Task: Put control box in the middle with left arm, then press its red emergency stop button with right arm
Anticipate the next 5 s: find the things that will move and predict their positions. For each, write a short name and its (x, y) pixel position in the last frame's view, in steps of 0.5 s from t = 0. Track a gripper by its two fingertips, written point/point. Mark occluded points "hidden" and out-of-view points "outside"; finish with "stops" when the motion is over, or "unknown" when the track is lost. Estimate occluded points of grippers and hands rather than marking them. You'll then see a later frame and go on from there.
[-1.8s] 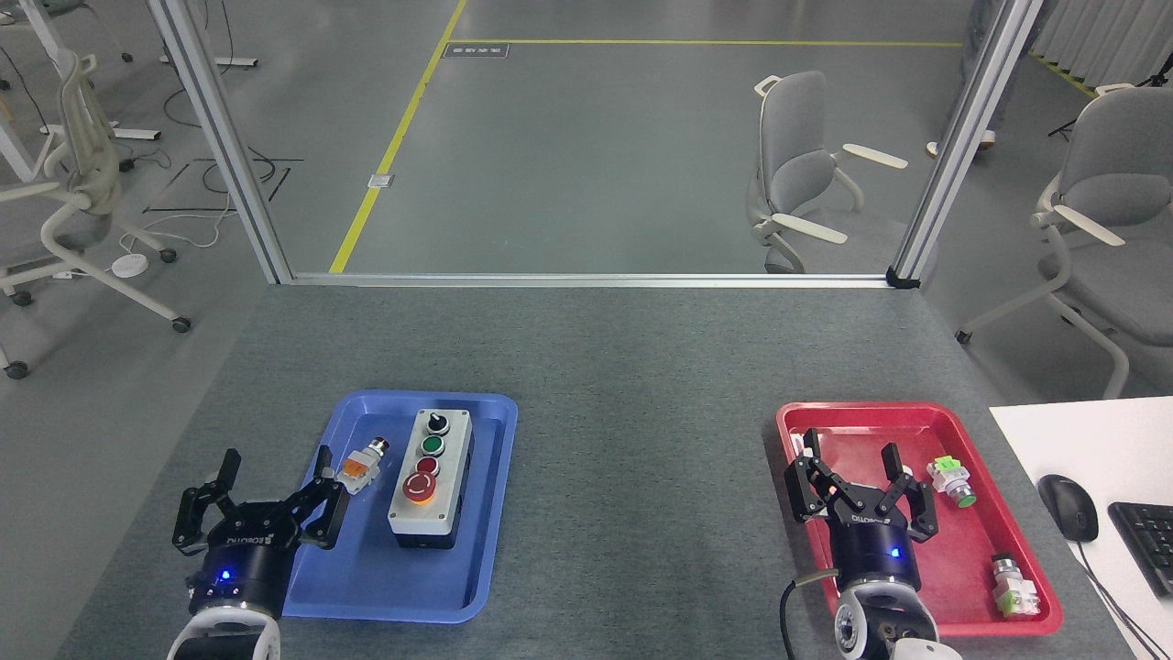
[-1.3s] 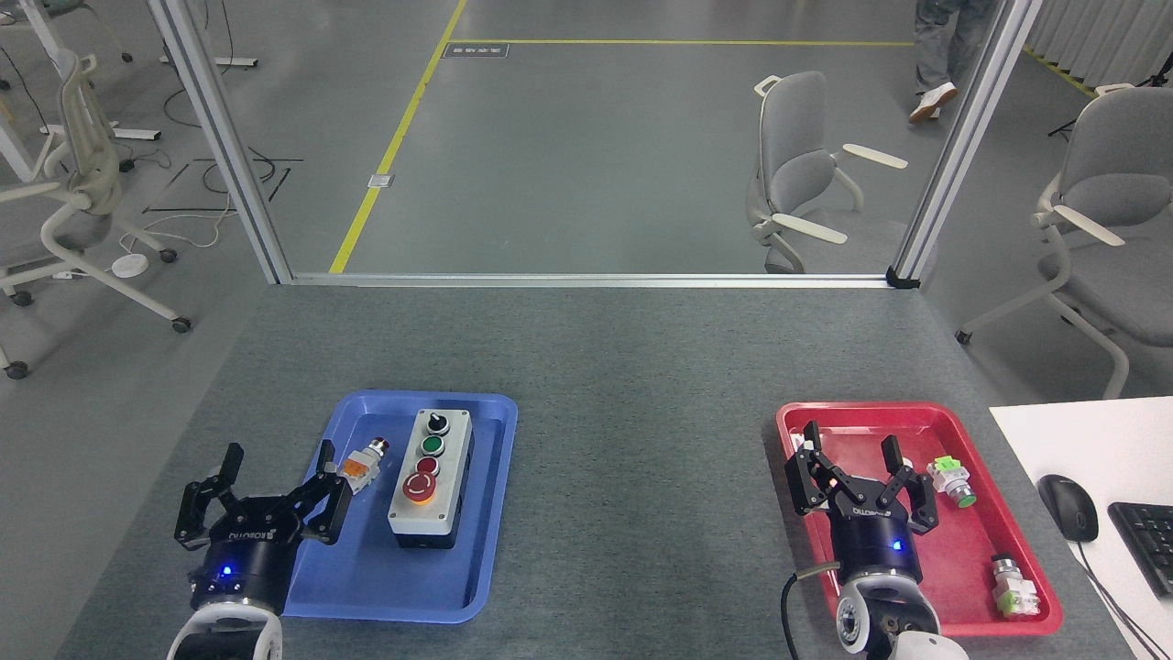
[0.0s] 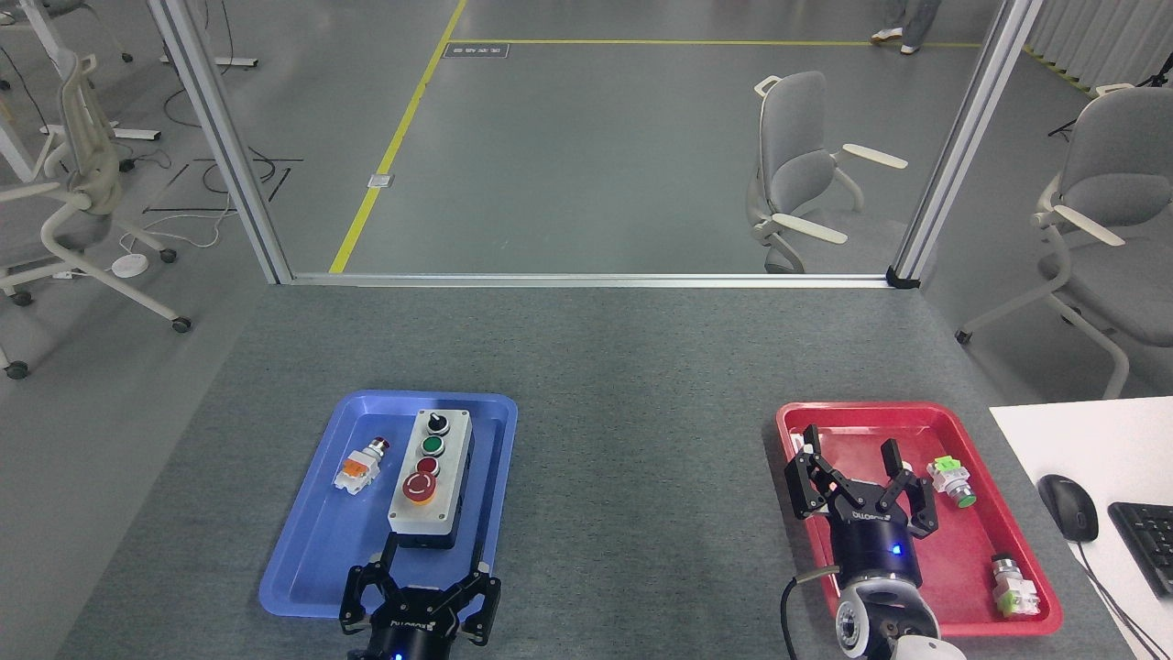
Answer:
grey control box with buttons: (431, 478) (431, 478) (431, 478) (431, 471) (431, 469) (433, 468) (430, 455) (484, 436) (611, 455) (682, 511) (701, 529)
robot's left gripper: (391, 535)/(469, 539) (393, 527)/(468, 528) (389, 518)/(462, 518) (380, 512)/(452, 510) (374, 503)/(445, 500) (394, 493)/(444, 490) (417, 476)/(417, 476) (469, 449)/(469, 449) (596, 475)/(596, 475) (666, 533)/(666, 533) (660, 536)/(690, 555)

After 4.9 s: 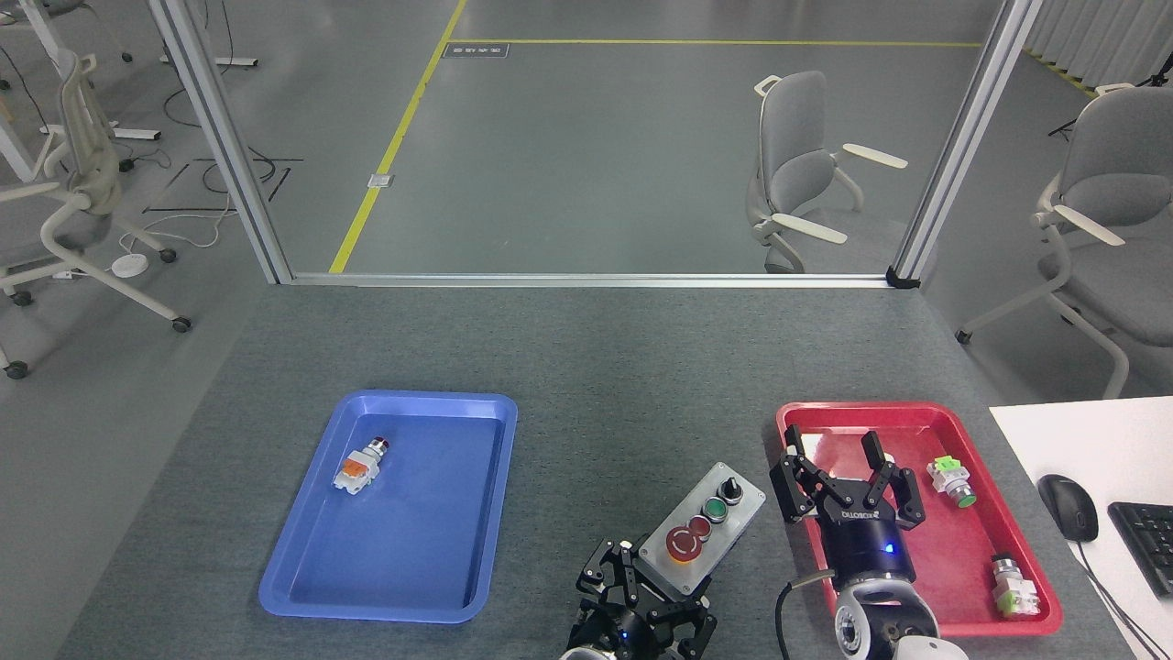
robot's left gripper: (664, 539)/(687, 554) (646, 521)/(691, 549) (643, 522)/(696, 557) (634, 522)/(697, 562) (608, 541)/(672, 584) (493, 556)/(560, 593) (288, 501)/(362, 507) (263, 482)/(337, 472) (240, 443)/(315, 427) (225, 431)/(302, 415) (228, 410)/(304, 394)
robot's right gripper: (862, 435)/(793, 430) (865, 433)/(795, 429) (854, 427)/(785, 424) (850, 426)/(781, 423) (844, 425)/(776, 424) (746, 419)/(746, 419) (692, 471)/(692, 471) (671, 502)/(671, 502) (661, 517)/(661, 517) (660, 532)/(660, 532) (659, 543)/(659, 543)

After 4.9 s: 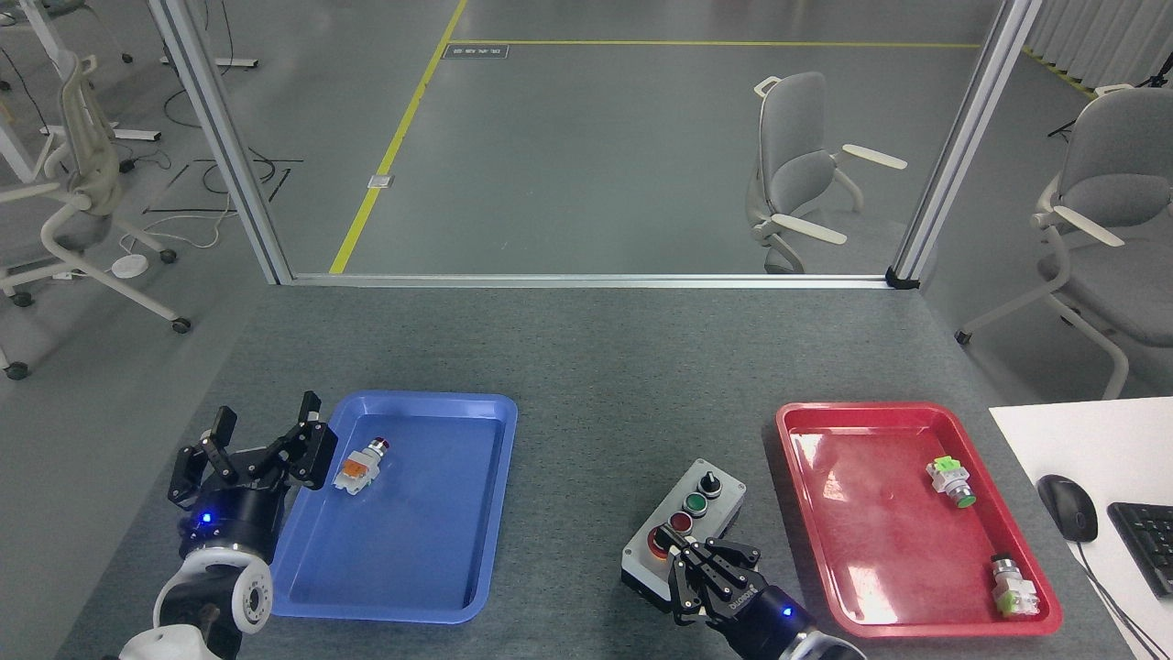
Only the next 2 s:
robot's left gripper: (228, 411)/(305, 395) (228, 411)/(304, 395) (248, 452)/(323, 438) (287, 487)/(359, 476) (290, 491)/(361, 478)
robot's right gripper: (659, 542)/(659, 542) (682, 480)/(682, 480) (799, 400)/(785, 399) (858, 417)/(793, 405) (857, 446)/(787, 442)

